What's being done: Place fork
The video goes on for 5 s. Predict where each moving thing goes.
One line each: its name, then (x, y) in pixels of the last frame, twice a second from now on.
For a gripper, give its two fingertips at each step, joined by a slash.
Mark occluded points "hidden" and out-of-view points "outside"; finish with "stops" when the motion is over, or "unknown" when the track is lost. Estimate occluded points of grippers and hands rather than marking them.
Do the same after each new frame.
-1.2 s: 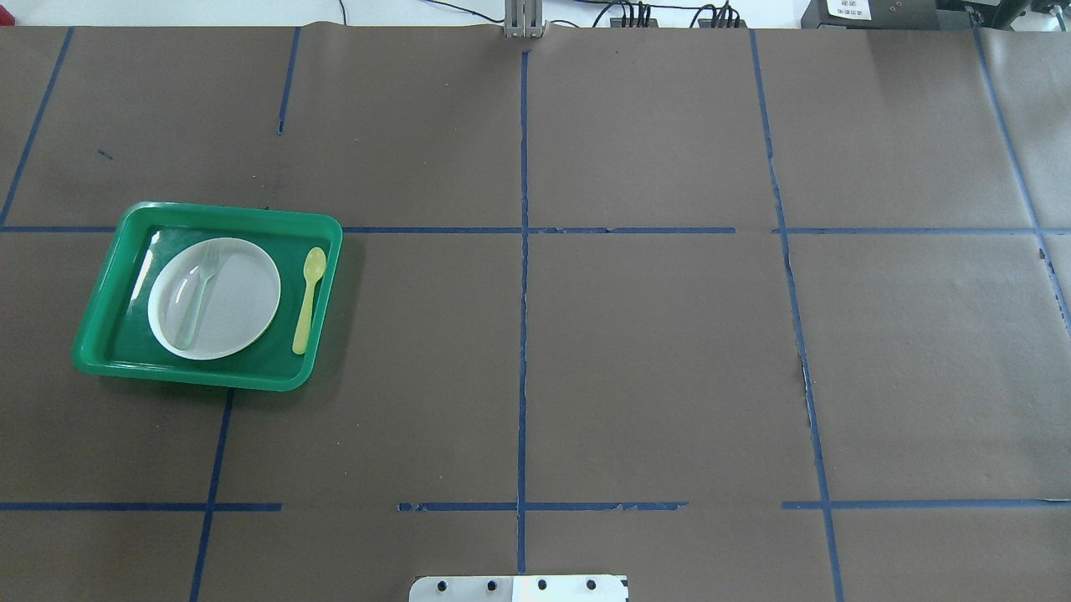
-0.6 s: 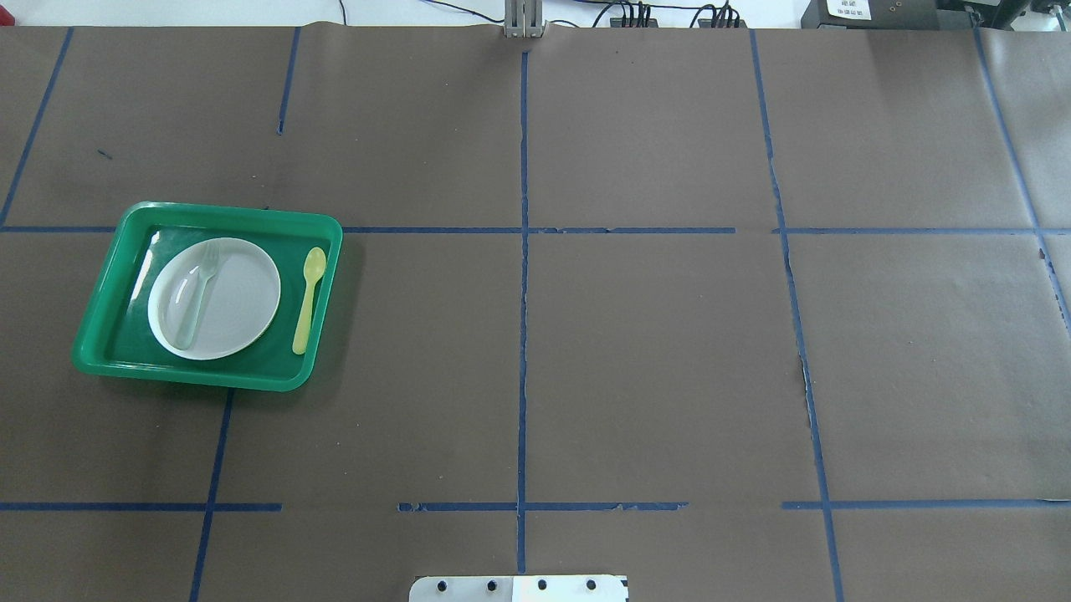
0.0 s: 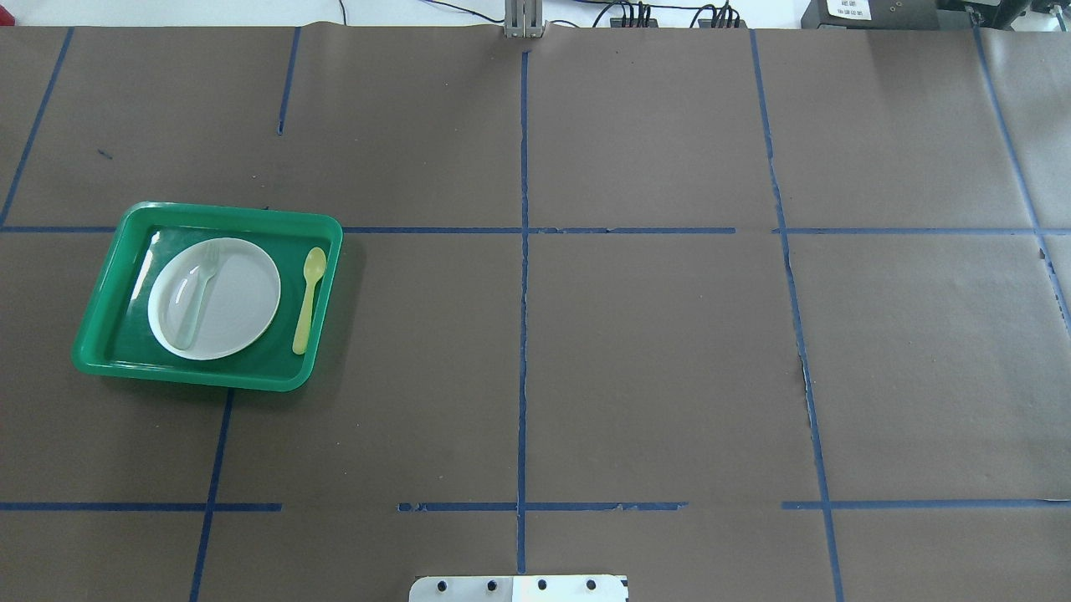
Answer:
pale green plastic fork: (197, 296) (197, 296) (197, 296) (197, 296) (197, 296) (197, 296) (188, 299) (193, 302) (175, 307) (143, 306) (119, 290)
robot's left gripper: outside outside/(65, 238) (104, 247)/(167, 258) (160, 260)/(220, 266) (167, 273)/(226, 278) (176, 291)/(233, 297) (182, 300)/(220, 304) (192, 305)/(202, 307) (176, 310)/(186, 311) (142, 314)/(153, 315) (109, 286)/(120, 287)

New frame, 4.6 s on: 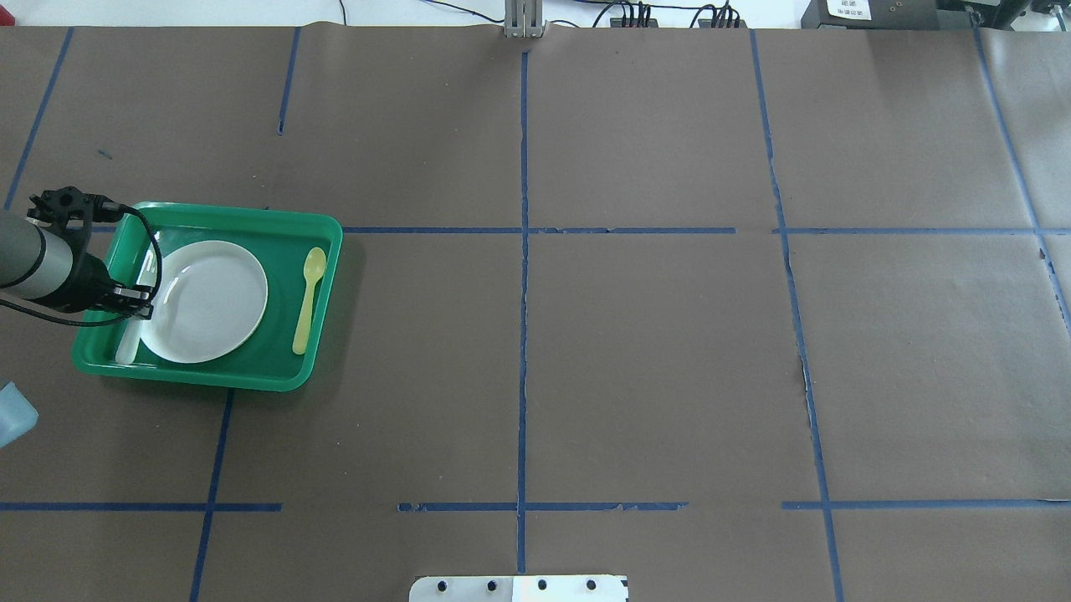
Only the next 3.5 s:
pale green plastic fork: (139, 306) (116, 288) (121, 288) (128, 291) stops
robot's left gripper: (138, 311)/(148, 312) (106, 285)/(117, 286) (106, 282)/(119, 283) (76, 270)/(139, 277) outside/(55, 233) outside outside outside

